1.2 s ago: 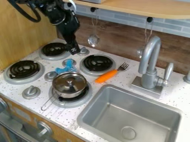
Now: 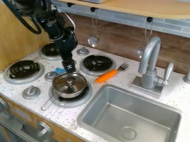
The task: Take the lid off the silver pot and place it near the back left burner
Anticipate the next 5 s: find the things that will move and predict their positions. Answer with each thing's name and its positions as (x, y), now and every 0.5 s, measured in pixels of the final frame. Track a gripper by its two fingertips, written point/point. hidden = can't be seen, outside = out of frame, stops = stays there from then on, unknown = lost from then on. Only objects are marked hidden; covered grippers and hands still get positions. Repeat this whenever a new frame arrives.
silver pot lid: (69, 83) (69, 83) (69, 83) (70, 83) (70, 83) (75, 66) (73, 60) (70, 54) (68, 53) (61, 51) (54, 52)
black robot gripper: (71, 72)/(69, 66) (68, 80)/(67, 72) (67, 85)/(66, 77) (68, 87)/(67, 80) (68, 87)/(68, 81) (75, 75)/(74, 69) (72, 68)/(72, 63) (69, 62)/(70, 57) (67, 61)/(68, 56) (60, 59)/(61, 54) (53, 59)/(55, 55)

